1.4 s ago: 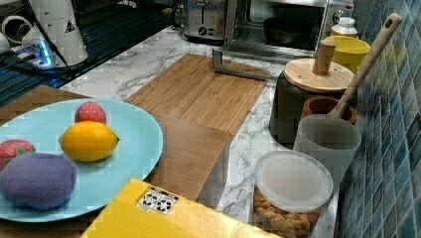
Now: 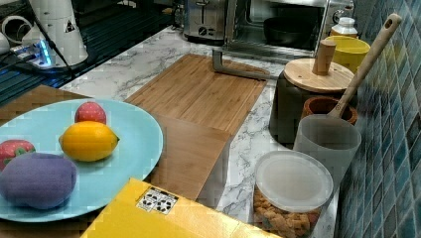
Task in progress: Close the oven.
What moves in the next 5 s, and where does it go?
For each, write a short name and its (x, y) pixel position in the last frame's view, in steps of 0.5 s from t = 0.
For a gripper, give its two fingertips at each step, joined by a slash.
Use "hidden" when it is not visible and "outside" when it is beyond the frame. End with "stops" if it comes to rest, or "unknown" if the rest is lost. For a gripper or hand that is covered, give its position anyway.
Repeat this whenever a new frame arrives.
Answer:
toaster oven door: (263, 59) (263, 59) (263, 59) (263, 59) (263, 59) (263, 59) (263, 59) (263, 59) (266, 51) (269, 41) (271, 36)
robot gripper: outside outside (251, 43)/(246, 29) (250, 58)/(238, 42) (249, 72)/(231, 55) (244, 71)/(227, 55) (239, 70)/(224, 54) (240, 73)/(227, 59) (247, 61)/(235, 48) (255, 44)/(242, 31) (259, 34)/(247, 20)

